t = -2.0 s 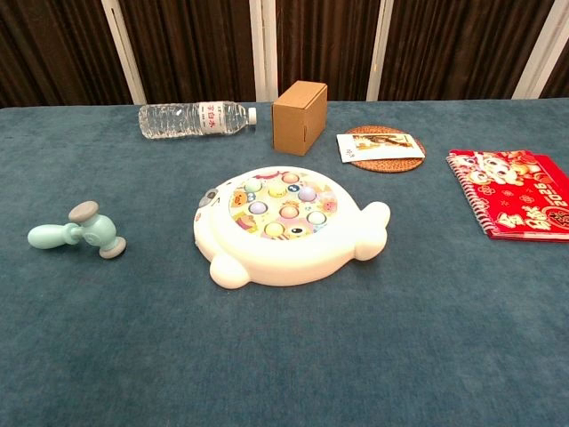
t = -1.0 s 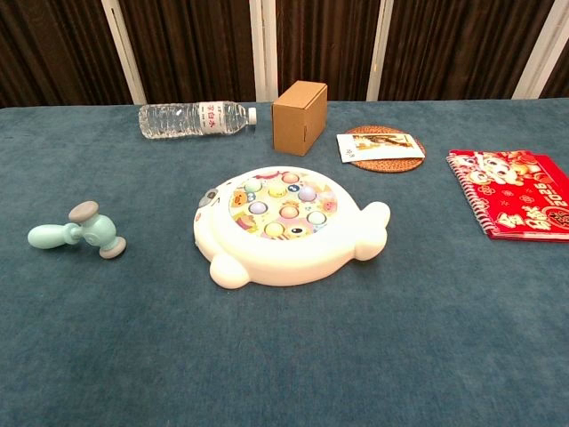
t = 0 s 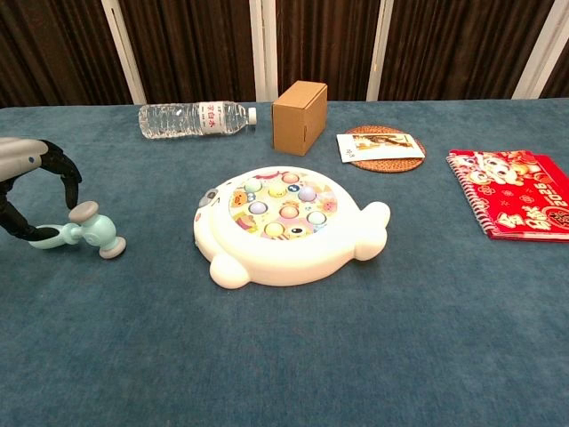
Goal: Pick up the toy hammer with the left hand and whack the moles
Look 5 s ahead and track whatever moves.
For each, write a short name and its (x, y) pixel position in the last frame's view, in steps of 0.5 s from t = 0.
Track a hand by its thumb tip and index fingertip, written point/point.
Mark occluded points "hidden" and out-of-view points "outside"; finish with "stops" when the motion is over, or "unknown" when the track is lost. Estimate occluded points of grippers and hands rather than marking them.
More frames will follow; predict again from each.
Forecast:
mint green toy hammer: (82, 232) (82, 232) (82, 232) (81, 233) (84, 212) (102, 177) (162, 140) (212, 145) (217, 157) (222, 160) (240, 147)
left robot hand: (58, 232)/(72, 207) (71, 235)/(82, 206) (78, 239)/(92, 206) (80, 239)/(91, 207) (86, 220)/(94, 187) (105, 185)/(112, 151) (167, 147)/(175, 114) (219, 151)/(229, 120) (222, 163)/(234, 132) (227, 165)/(239, 135) (246, 152)/(257, 122)

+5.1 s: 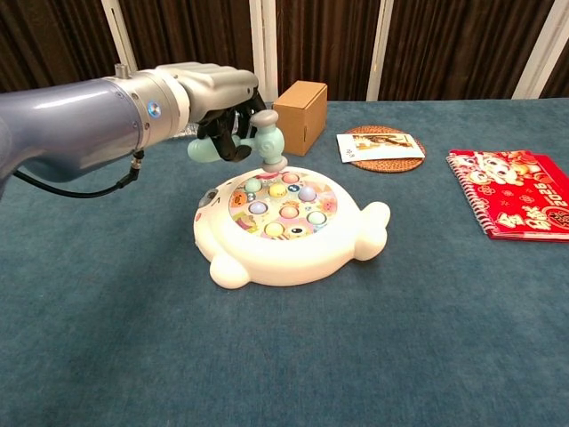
mint green toy hammer: (244, 144) (251, 157) (251, 162) (235, 145) (148, 167) (91, 201) (81, 218) (81, 229) (79, 224) (79, 217) (81, 213)
left robot hand: (250, 149)/(261, 118) (258, 161)/(269, 131) (258, 165)/(269, 136) (242, 150)/(253, 119) (155, 172)/(166, 140) (98, 206)/(109, 175) (80, 226)/(93, 197) (67, 240)/(83, 214) (60, 234)/(77, 210) (69, 227)/(81, 205) (71, 220)/(80, 198)

